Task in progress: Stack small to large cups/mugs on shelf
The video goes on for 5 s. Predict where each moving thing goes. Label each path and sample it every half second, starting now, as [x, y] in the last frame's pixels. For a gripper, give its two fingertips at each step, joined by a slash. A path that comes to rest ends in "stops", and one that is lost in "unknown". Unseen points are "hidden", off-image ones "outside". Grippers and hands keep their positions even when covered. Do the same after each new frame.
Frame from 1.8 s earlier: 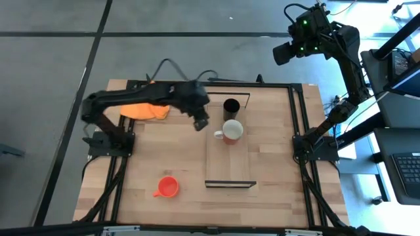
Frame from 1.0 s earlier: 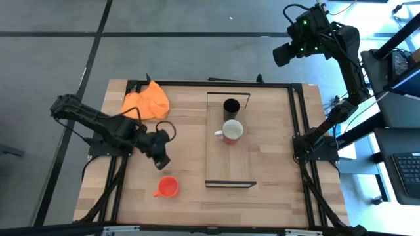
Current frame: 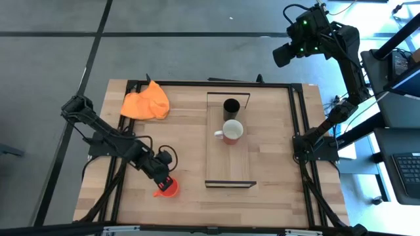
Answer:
small orange-red mug: [167, 187] [168, 190] [168, 193] [167, 197] [166, 201] [165, 203] [165, 203] [165, 203] [165, 203] [165, 202] [165, 199]
robot's left gripper: [165, 179]/[166, 181] [165, 178]/[167, 180] [165, 179]/[166, 180] [165, 178]/[166, 180] [164, 181]/[166, 182] [168, 189]/[168, 191] [169, 189]/[169, 192] [166, 191]/[166, 194] [165, 192]/[165, 195] [166, 191]/[166, 194] [162, 192]/[162, 195]

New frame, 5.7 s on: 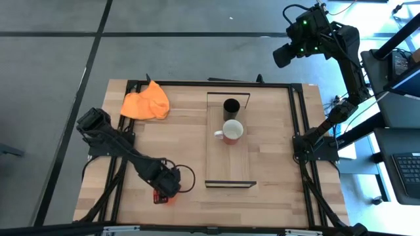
small orange-red mug: [165, 195] [183, 170] [206, 140] [217, 152] [228, 164] stops
robot's left gripper: [165, 184]/[165, 184] [178, 159]/[178, 159] [200, 134]/[200, 134] [212, 146]/[213, 146] [219, 156]/[220, 156] [224, 164]/[224, 164] [224, 160]/[224, 160] stops

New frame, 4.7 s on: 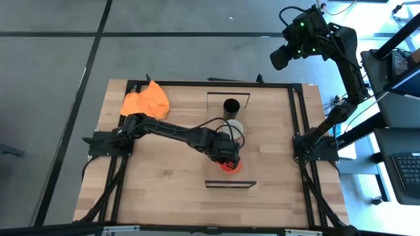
robot's left gripper: [223, 158]/[224, 158] [224, 160]/[224, 161] [224, 161]/[224, 161] [224, 161]/[225, 161] [225, 162]/[227, 163] [225, 163]/[226, 163] [224, 161]/[226, 162] [222, 160]/[223, 161] [214, 151]/[216, 152] [218, 151]/[220, 152] [218, 157]/[219, 158]
robot's right gripper: [276, 53]/[280, 50] [276, 54]/[281, 51] [276, 54]/[281, 51] [276, 54]/[281, 51] [276, 54]/[281, 51] [276, 54]/[281, 51] [276, 54]/[281, 51] [276, 54]/[281, 51] [273, 56]/[277, 54] [269, 59]/[273, 56] [268, 58]/[272, 55]

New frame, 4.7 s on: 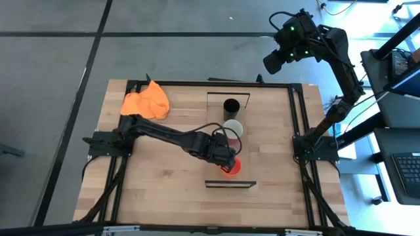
robot's left gripper: [219, 155]/[220, 156] [218, 158]/[219, 159] [217, 162]/[219, 163] [219, 160]/[220, 161] [218, 155]/[218, 155] [217, 163]/[217, 163] [222, 149]/[222, 149] [221, 122]/[221, 122] [236, 138]/[236, 139] [210, 132]/[210, 132] [184, 127]/[184, 127]
robot's right gripper: [269, 58]/[273, 56] [268, 57]/[272, 54] [268, 57]/[272, 54] [268, 57]/[272, 54] [268, 57]/[272, 54] [268, 57]/[272, 54] [267, 58]/[270, 54] [257, 75]/[259, 72] [244, 104]/[244, 98] [226, 156]/[226, 147] [257, 138]/[256, 131]

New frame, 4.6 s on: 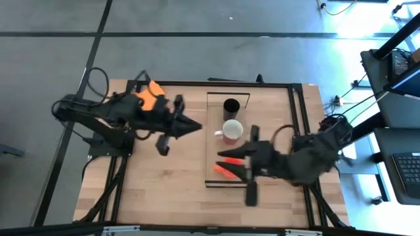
robot's left gripper: [202, 126]/[202, 126] [184, 126]/[184, 126] [187, 114]/[187, 114] [188, 112]/[188, 113] [187, 121]/[187, 121] [189, 114]/[189, 115] [194, 117]/[194, 117] [190, 125]/[189, 126] [182, 127]/[182, 128] [180, 127]/[179, 128] [182, 131]/[182, 132]
robot's right gripper: [217, 162]/[218, 154] [277, 119]/[276, 113] [316, 90]/[314, 85] [289, 136]/[286, 131] [296, 137]/[291, 132] [280, 141]/[276, 135] [289, 120]/[286, 115] [297, 118]/[294, 114] [306, 116]/[303, 112] [292, 125]/[288, 120] [286, 127]/[283, 123]

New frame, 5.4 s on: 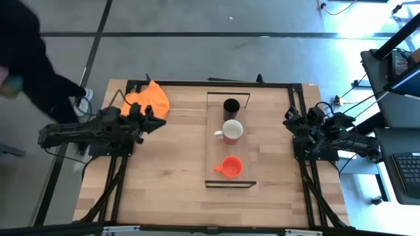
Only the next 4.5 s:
robot's left gripper: [167, 122]/[167, 123] [155, 114]/[154, 115] [158, 119]/[158, 119] [163, 122]/[163, 123] [163, 128]/[163, 129] [162, 144]/[162, 144] stops
robot's right gripper: [286, 127]/[283, 123] [285, 127]/[283, 123] [281, 130]/[278, 125] [273, 133]/[271, 129] [265, 135]/[264, 131] stops

